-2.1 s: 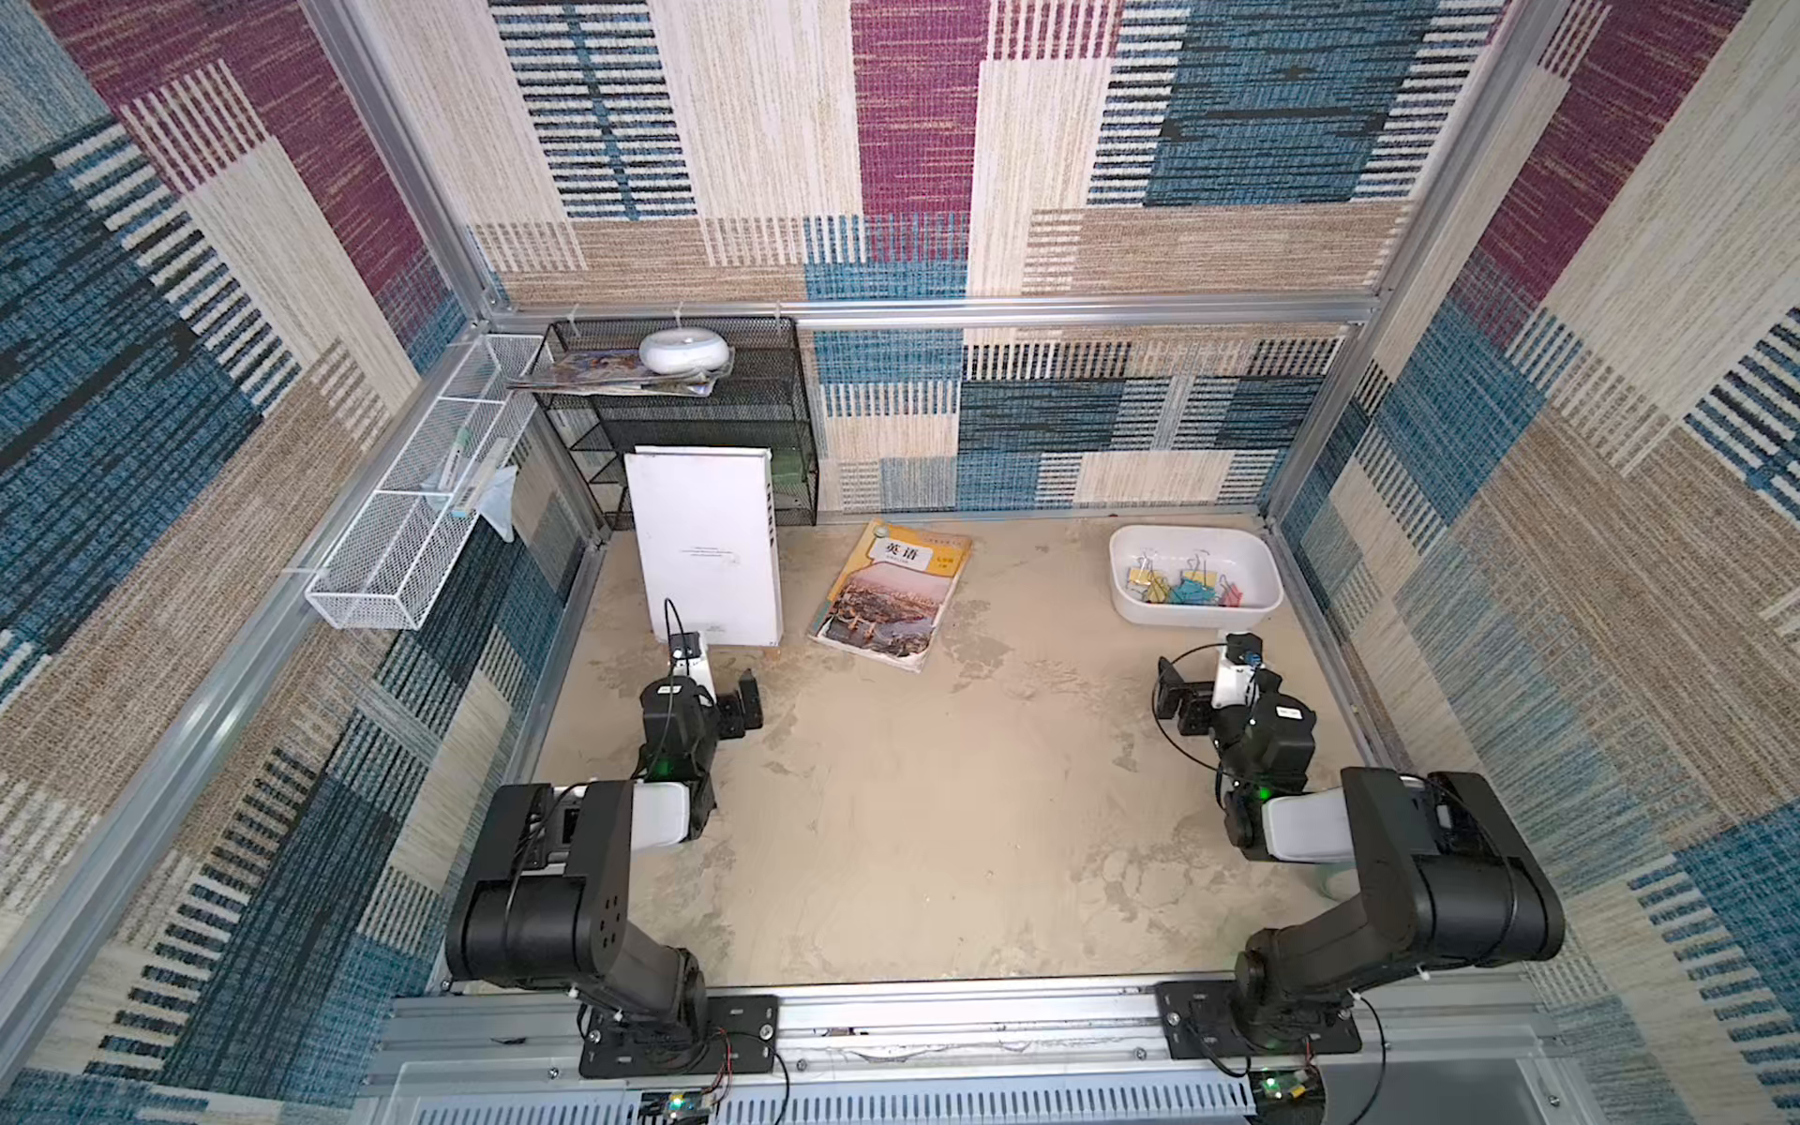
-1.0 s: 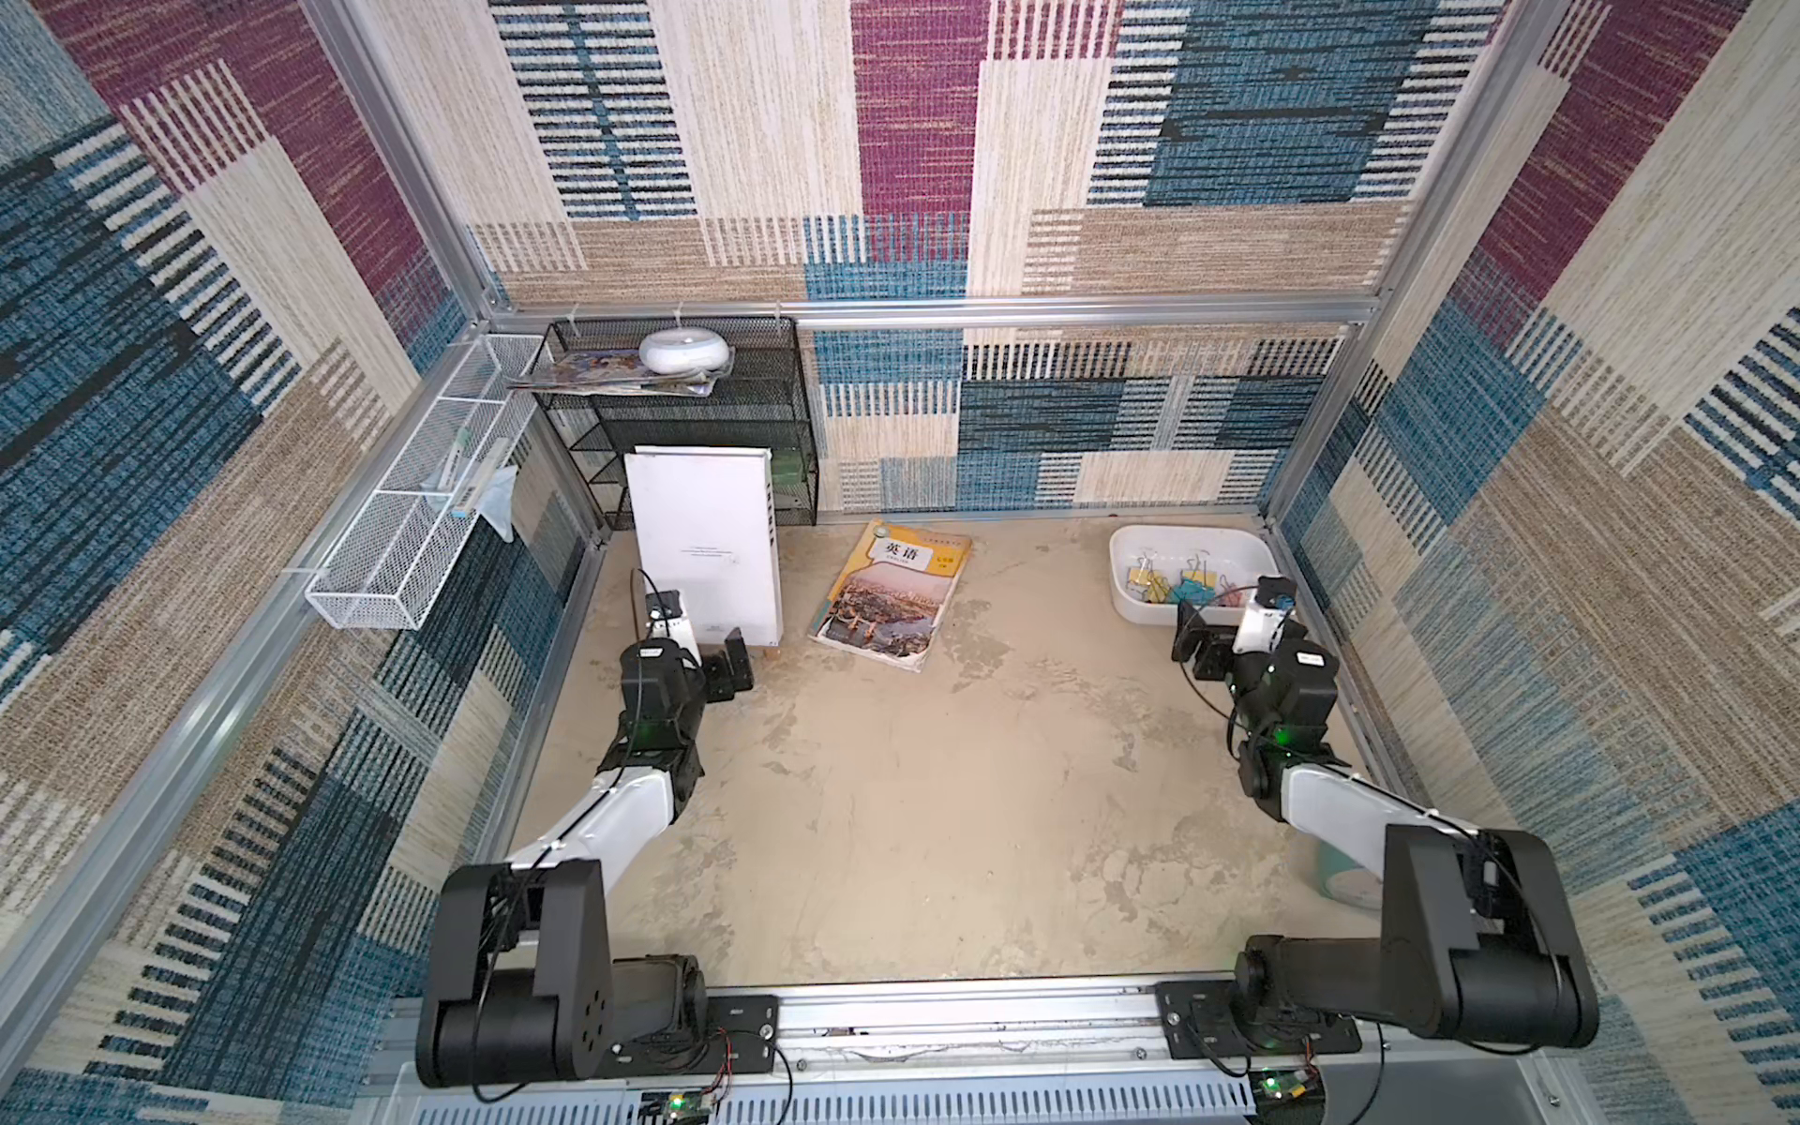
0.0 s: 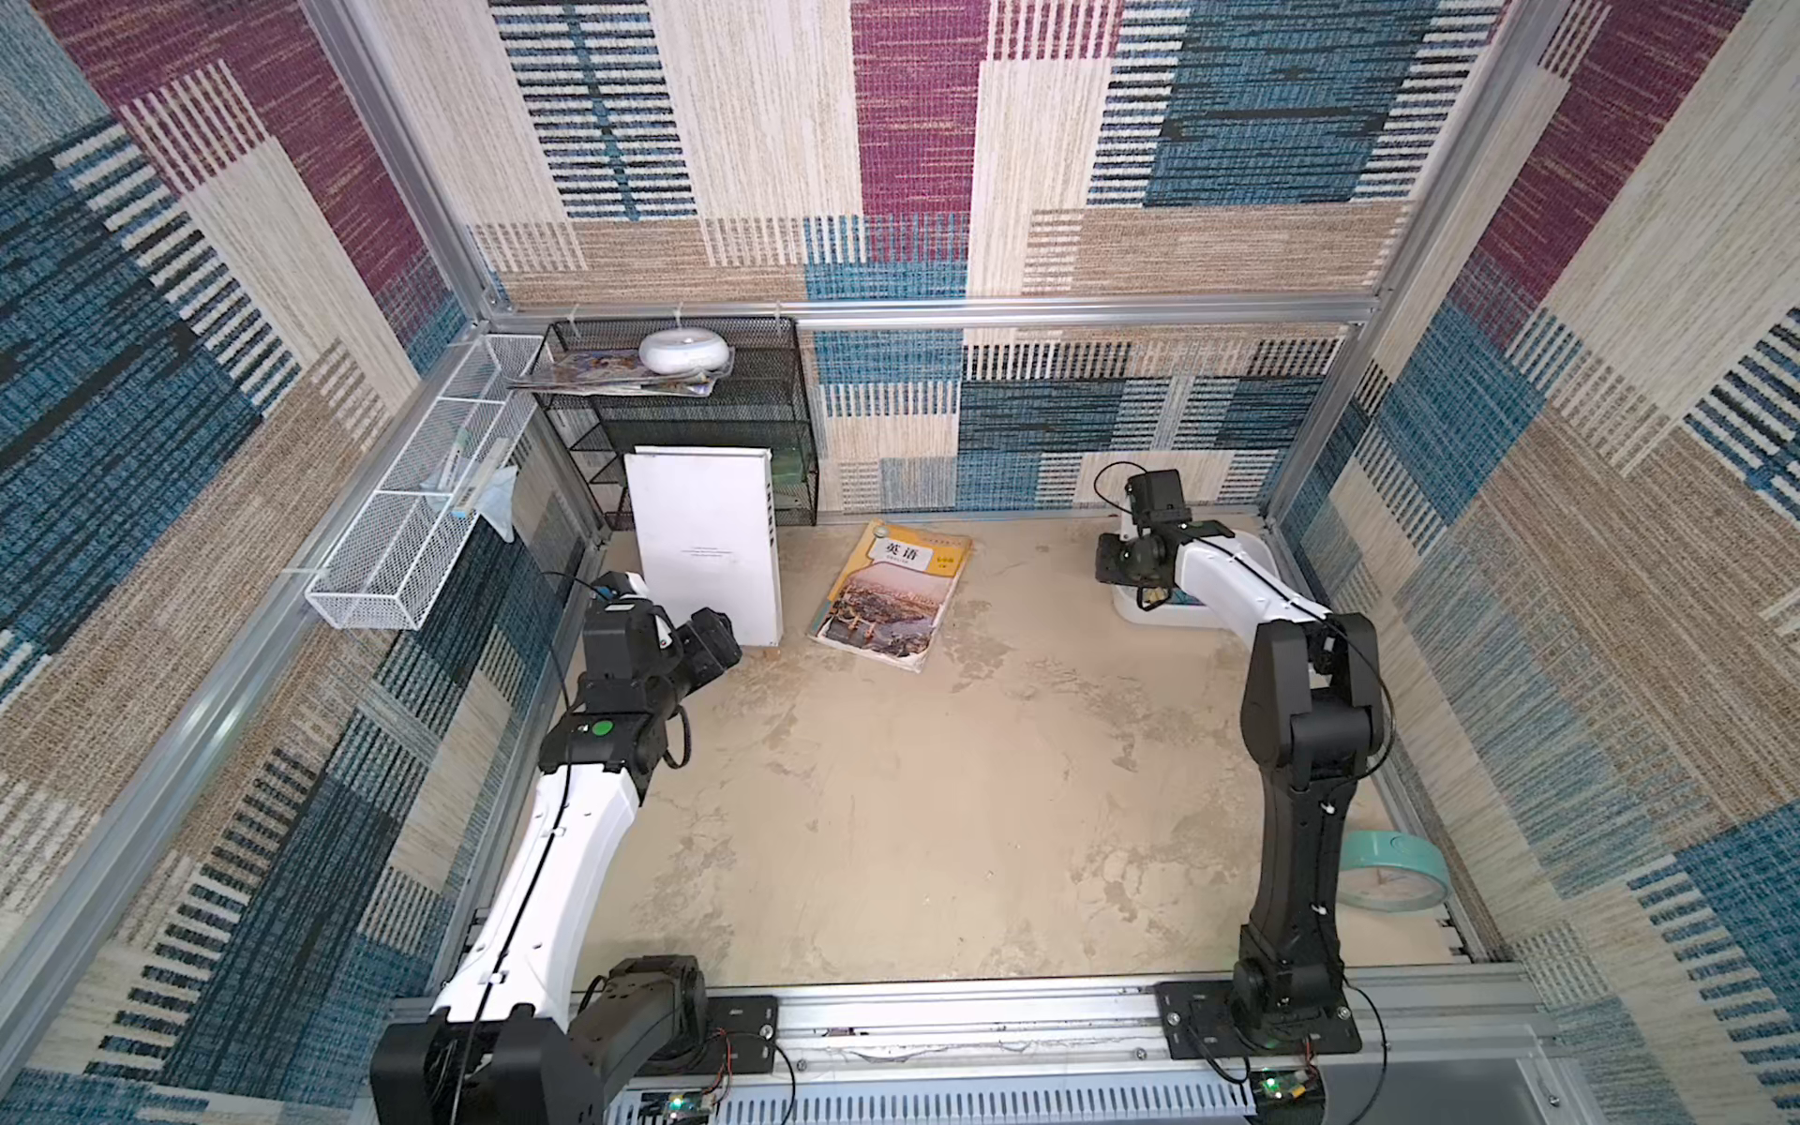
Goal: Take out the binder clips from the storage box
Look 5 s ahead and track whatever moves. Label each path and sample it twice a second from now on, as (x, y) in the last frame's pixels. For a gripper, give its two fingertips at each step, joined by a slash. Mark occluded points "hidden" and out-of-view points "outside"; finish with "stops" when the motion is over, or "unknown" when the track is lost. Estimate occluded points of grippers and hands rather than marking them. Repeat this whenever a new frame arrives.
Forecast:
white storage box: (1192, 574) (1178, 587) (1118, 626) (1032, 658) (1015, 658) stops
yellow binder clip: (1153, 591) hidden (1108, 633) hidden (973, 683) stops
teal binder clip: hidden hidden (1104, 651) (1018, 691) (1001, 686) stops
teal binder clip: hidden hidden (1153, 633) hidden hidden (1024, 675) stops
robot's left gripper: (673, 652)/(727, 619) (673, 657)/(729, 624) (682, 664)/(737, 632) (706, 667)/(763, 638) (740, 669)/(786, 647) (882, 639)/(909, 635) (955, 636)/(977, 636) (966, 642)/(988, 643) (975, 638)/(985, 639) (976, 619)/(978, 620) (961, 606)/(963, 606)
robot's right gripper: (1100, 565)/(1123, 567) (1096, 579)/(1103, 579) (1033, 645)/(1039, 645) (935, 672)/(942, 672) (893, 645)/(941, 646) (1009, 600)/(1077, 604) (1072, 595)/(1141, 605) (1079, 585)/(1148, 596) (1078, 589)/(1147, 600) (1074, 591)/(1143, 603) (1065, 611)/(1132, 621)

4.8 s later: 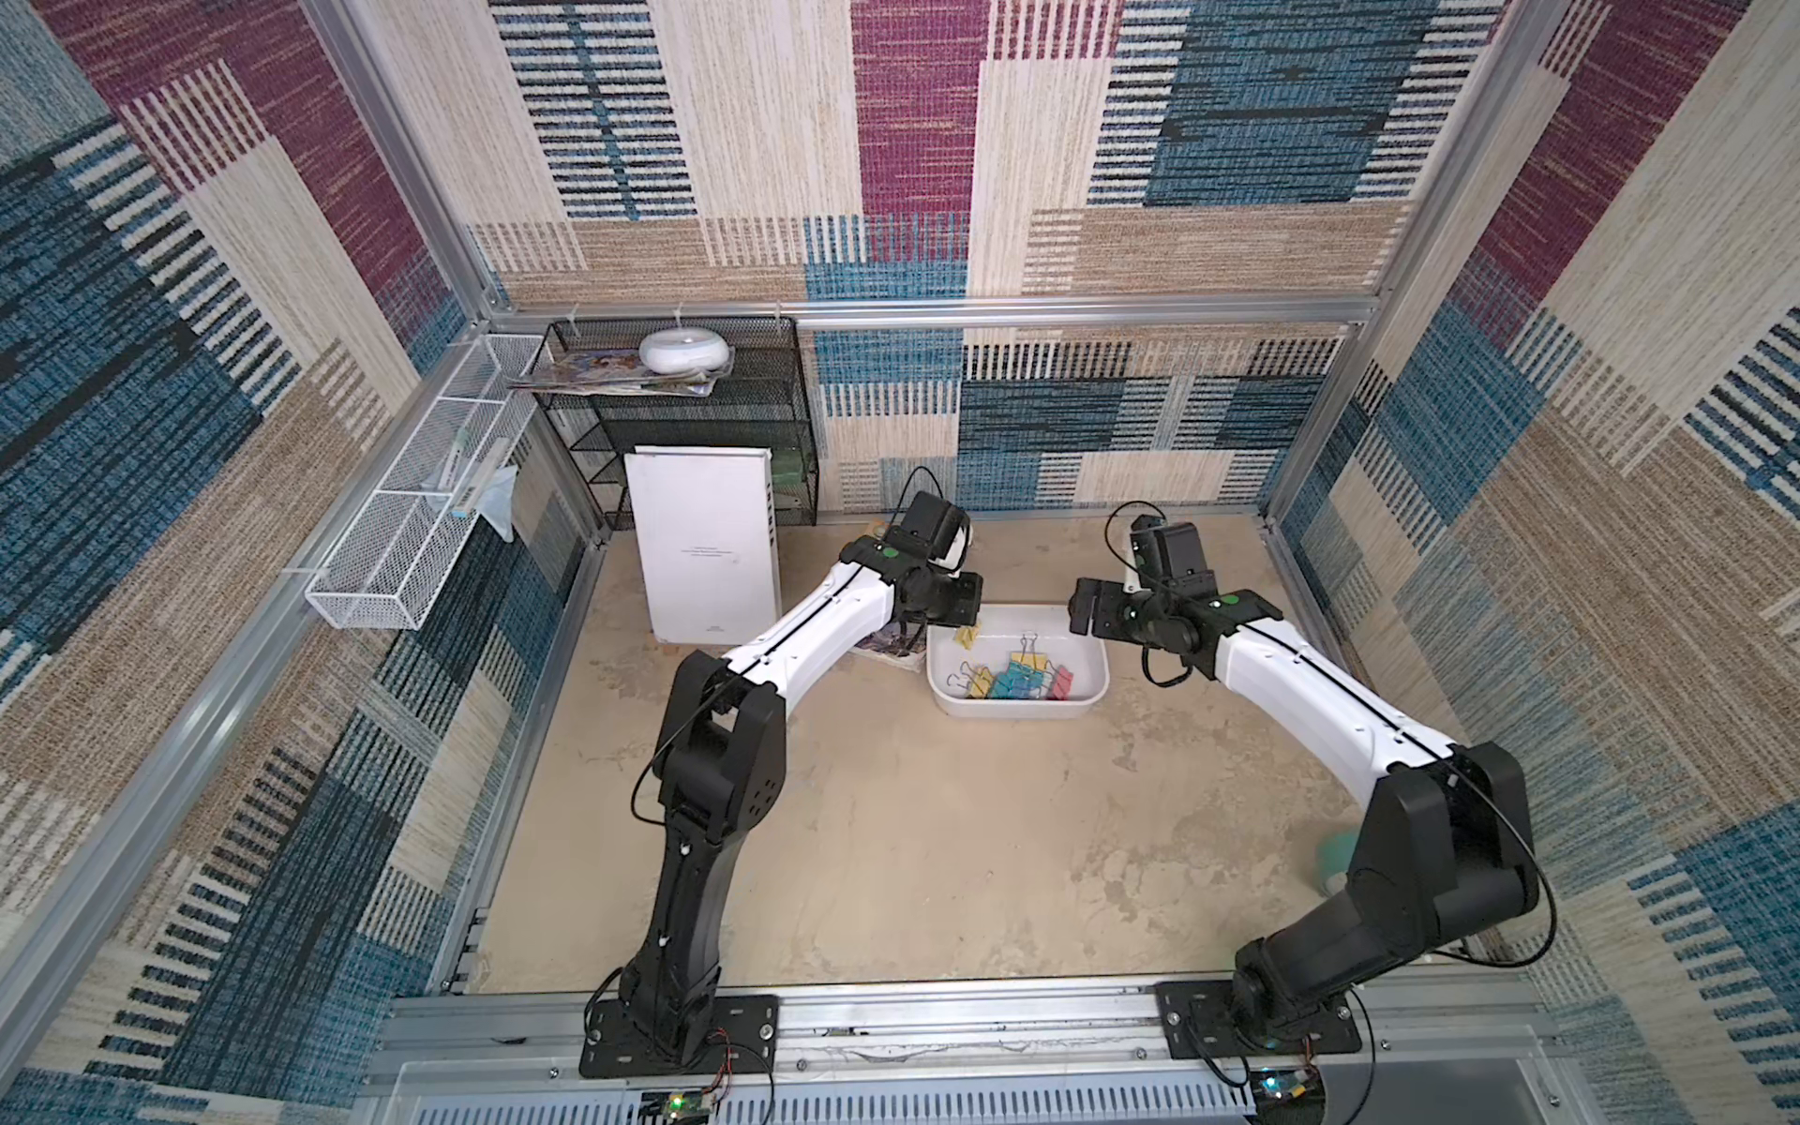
yellow binder clip: (965, 636) (932, 682) (902, 750) (887, 796) (884, 799) (883, 799) (883, 799) (883, 799) (883, 799) (883, 799) hidden
yellow binder clip: (973, 683) (973, 683) (973, 683) (973, 683) (973, 683) (973, 683) (973, 683) (973, 683) (970, 667) (954, 691) (943, 766)
robot's left gripper: (969, 610)/(971, 610) (933, 636)/(935, 636) (887, 741)/(889, 741) (873, 781)/(883, 780) (880, 720)/(913, 719) (942, 663)/(964, 662) (959, 669)/(979, 668) (968, 674)/(975, 674) (967, 645)/(970, 645) (948, 663)/(950, 663) (937, 773)/(939, 773)
robot's right gripper: (1071, 605)/(1139, 615) (1059, 615)/(1123, 626) (1020, 613)/(1080, 620) (973, 634)/(1033, 634) (978, 645)/(1040, 643) (1004, 645)/(1071, 644) (1028, 640)/(1097, 643) (1033, 638)/(1102, 642) (1031, 641)/(1100, 645) (1024, 638)/(1092, 641) (1017, 634)/(1083, 636)

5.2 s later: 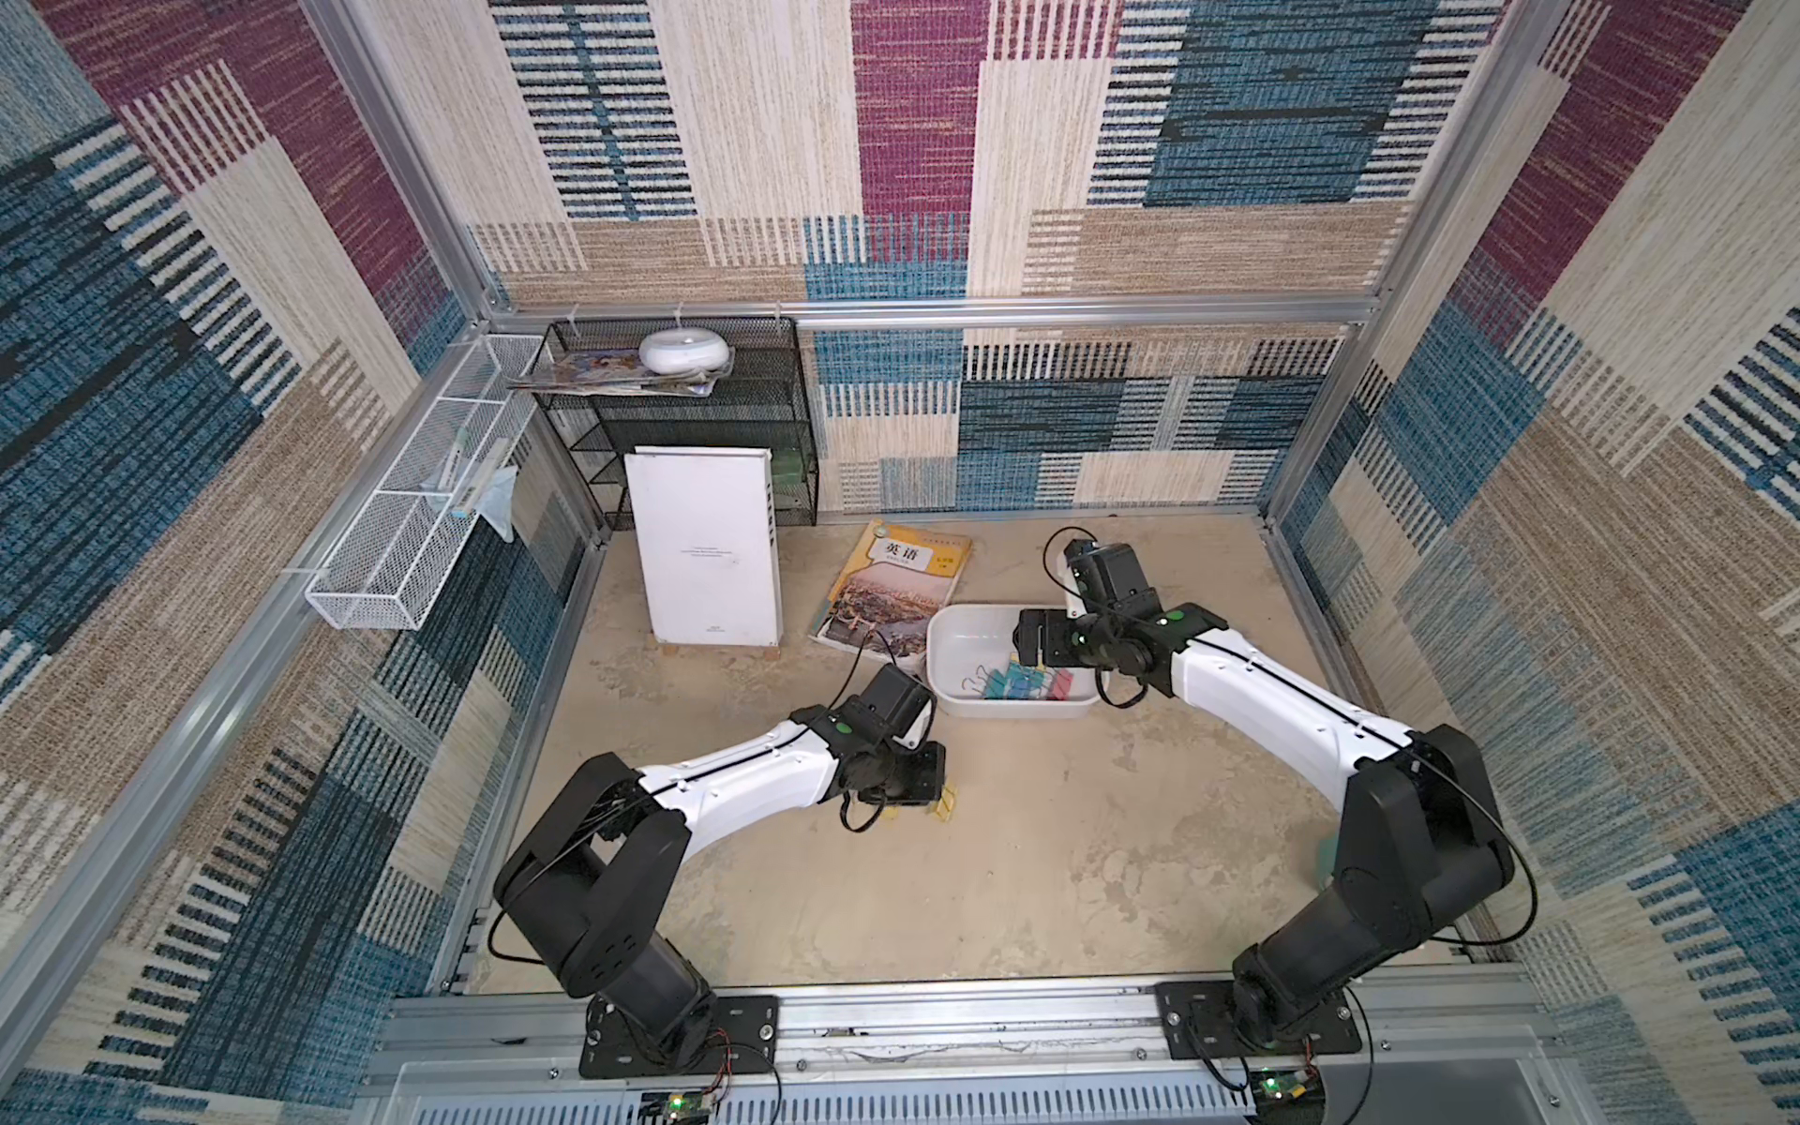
yellow binder clip: (1032, 658) (1032, 658) (1032, 658) (1032, 657) (1032, 651) (1034, 660) (1024, 717) (999, 775) (989, 791) stops
robot's left gripper: (936, 789)/(939, 789) (928, 778)/(951, 778) (924, 743)/(955, 745) (917, 734)/(948, 736) (914, 730)/(945, 732) (914, 721)/(945, 723) (874, 703)/(943, 707) (832, 709)/(908, 709) (826, 717)/(902, 714) (840, 708)/(914, 705) (925, 673)/(964, 673)
robot's right gripper: (1015, 637)/(1081, 638) (1019, 639)/(1060, 639) (1020, 637)/(1050, 638) (1019, 639)/(1037, 640) (1021, 628)/(1024, 628) (1030, 611)/(1032, 611) (1019, 690)/(1022, 690) (990, 751)/(993, 751) (984, 761)/(987, 761) (977, 758)/(1000, 755) (1012, 688)/(1076, 688)

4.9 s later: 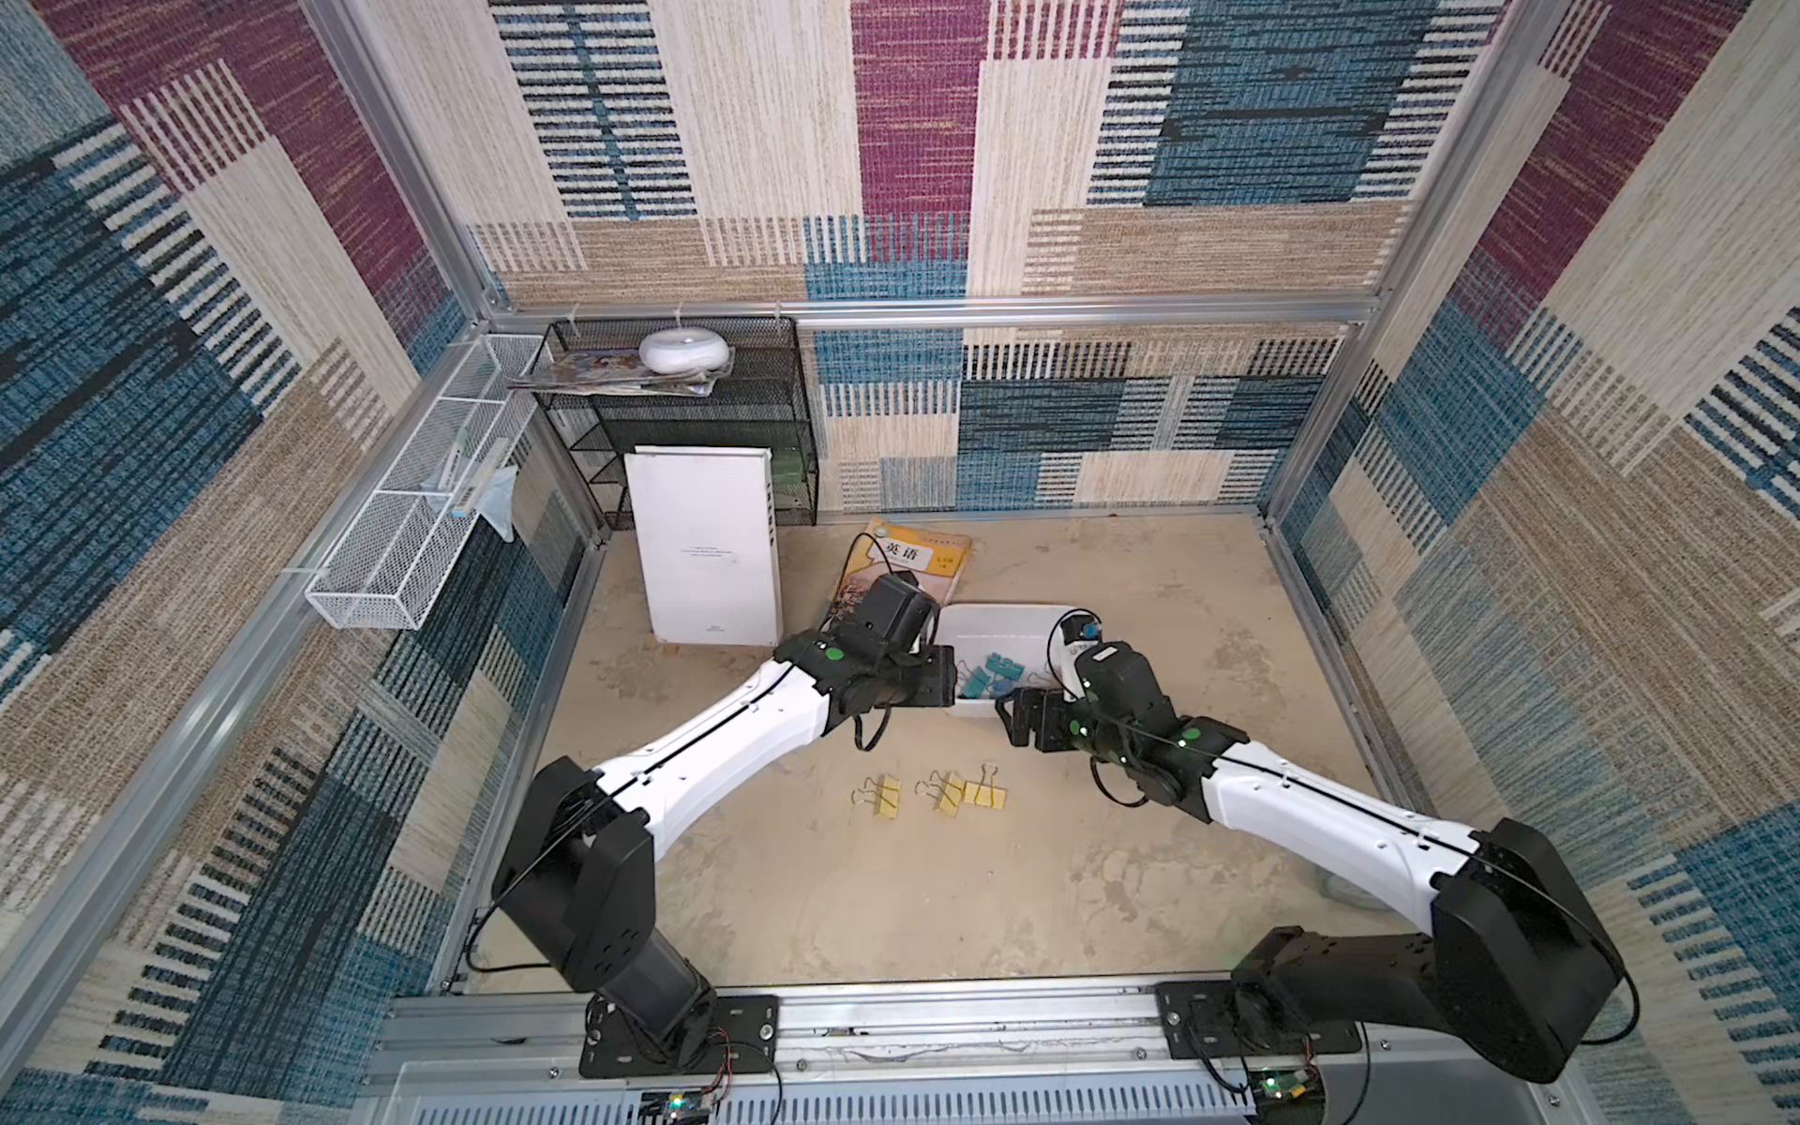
teal binder clip: (973, 683) (973, 683) (973, 683) (965, 683) (955, 680) (937, 718) (886, 765) (831, 799) stops
robot's left gripper: (908, 677)/(955, 677) (950, 666)/(976, 665) (954, 668)/(973, 665) (966, 668)/(967, 668) (948, 652)/(950, 651) (951, 712)/(953, 712) (877, 753)/(880, 753) (825, 784)/(827, 784) (809, 787)/(844, 780) (822, 716)/(879, 703) (845, 692)/(901, 677)
robot's right gripper: (999, 702)/(1059, 700) (1051, 656)/(1118, 665) (1058, 647)/(1125, 658) (1057, 645)/(1124, 655) (1052, 646)/(1118, 656) (1051, 665)/(1114, 674) (1046, 692)/(1106, 700) (1014, 689)/(1073, 693) (995, 670)/(1056, 671) (1008, 660)/(1042, 658) (988, 658)/(1008, 651)

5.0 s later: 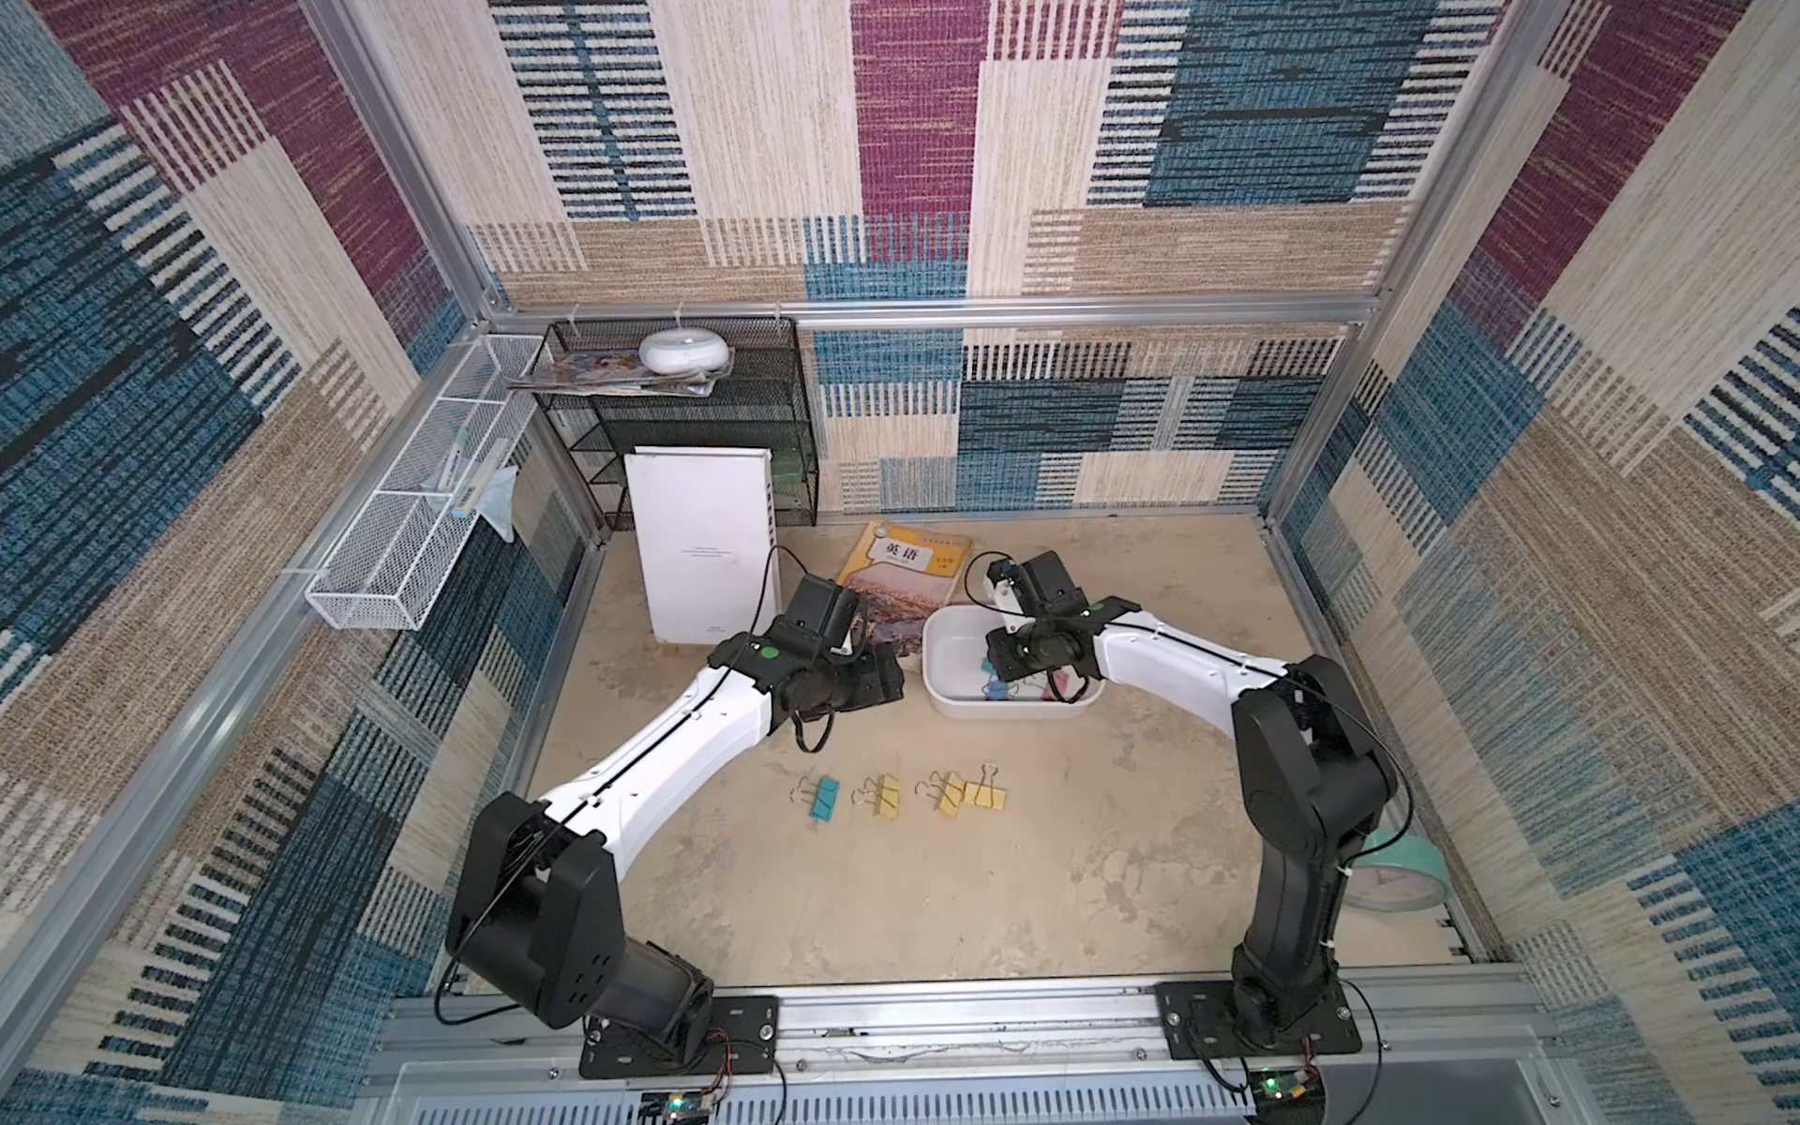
teal binder clip: (1001, 667) hidden hidden hidden hidden hidden (1046, 802) stops
small blue binder clip: (996, 689) hidden (962, 667) stops
robot's left gripper: (844, 693)/(901, 678) (846, 685)/(902, 670) (844, 679)/(900, 664) (849, 673)/(904, 658) (854, 670)/(908, 656) (830, 689)/(886, 674) (824, 692)/(880, 677) (834, 682)/(893, 664) (850, 654)/(908, 637) stops
robot's right gripper: (989, 657)/(1009, 650) (991, 669)/(1005, 664) (998, 647)/(1001, 646) (1018, 644)/(1021, 643) (1049, 756)/(1052, 755) (1057, 798)/(1061, 797) (1031, 793)/(1062, 785) (1010, 719)/(1057, 708) (1033, 671)/(1059, 664) (1040, 662)/(1049, 660) (1046, 647)/(1049, 646)

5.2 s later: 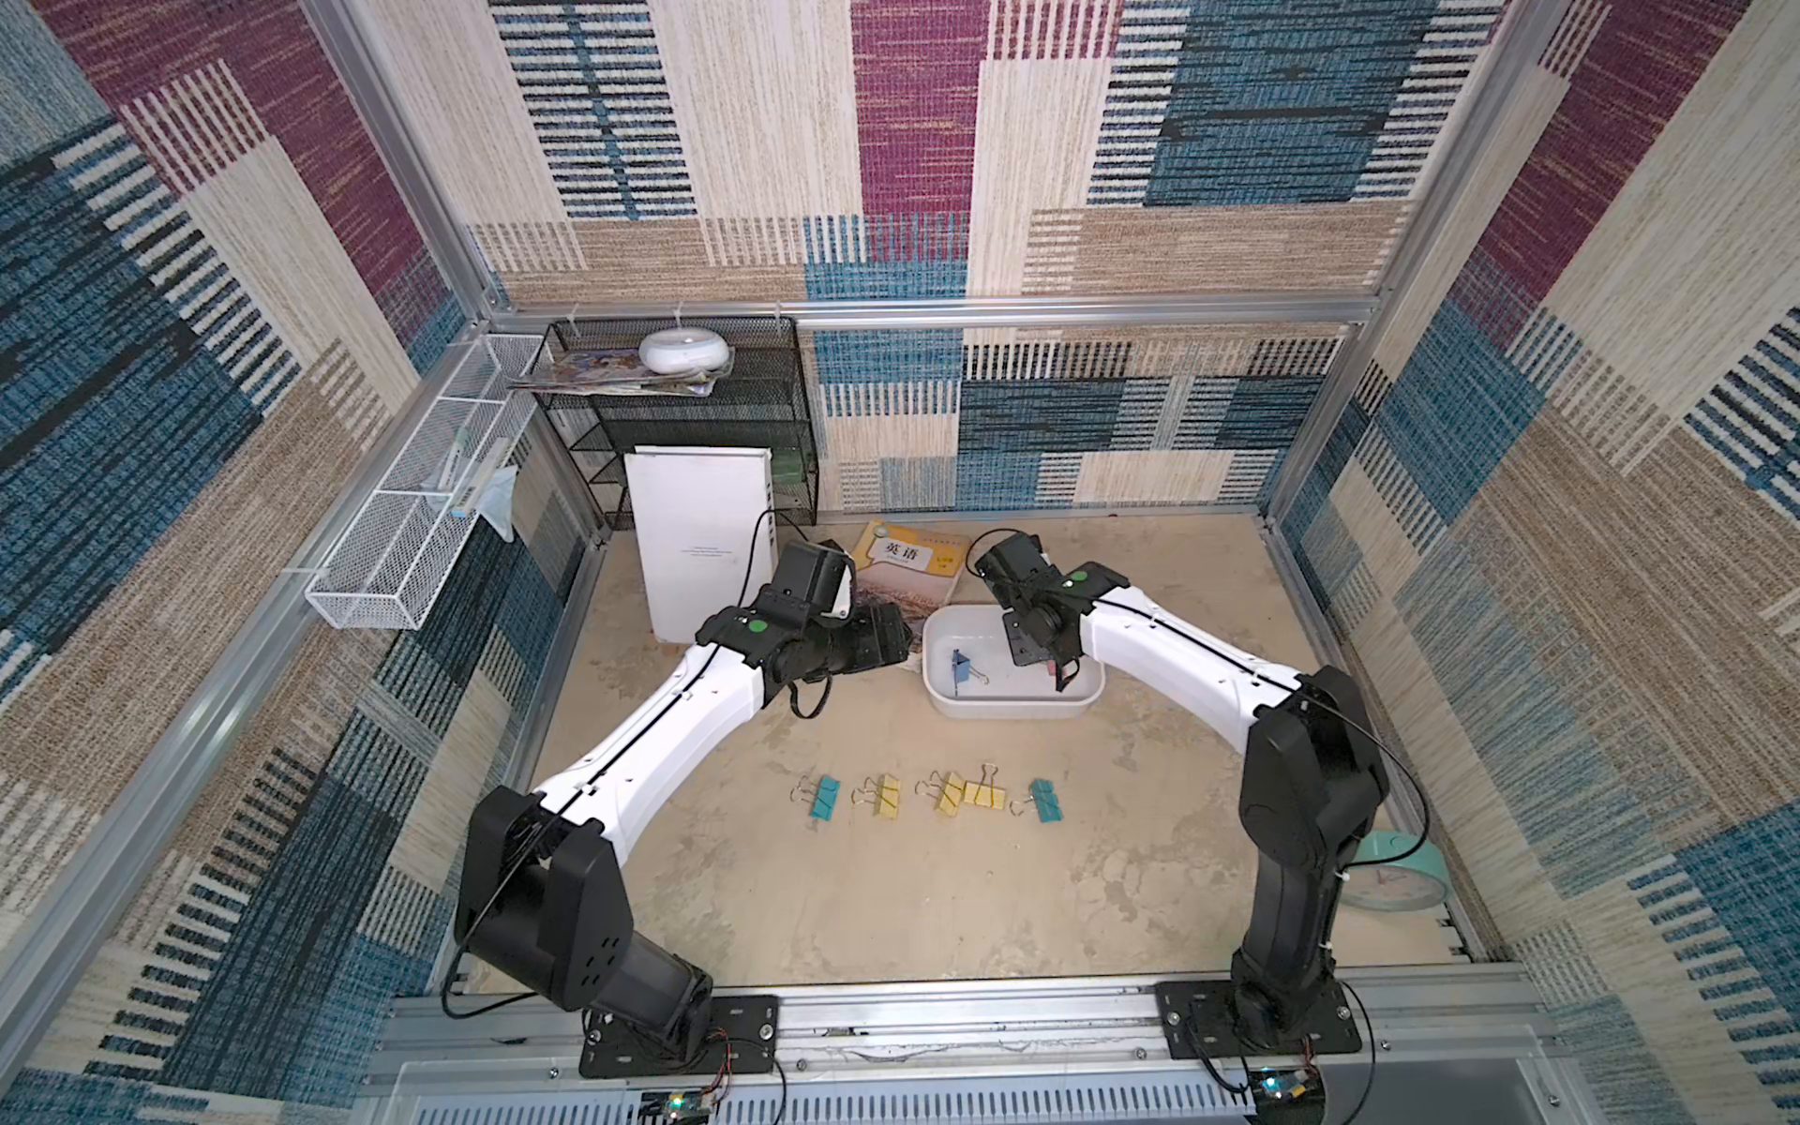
pink binder clip: (1066, 667) (1111, 751) (1109, 799) stops
robot's right gripper: (1051, 635)/(1054, 634) (1100, 717)/(1104, 716) (1104, 785)/(1108, 784) (1093, 770)/(1097, 769) (1048, 729)/(1078, 723) (998, 656)/(1010, 654) (988, 676)/(999, 674) (980, 678)/(996, 675) (974, 679)/(988, 676) (973, 681)/(977, 680) (996, 659)/(999, 658)

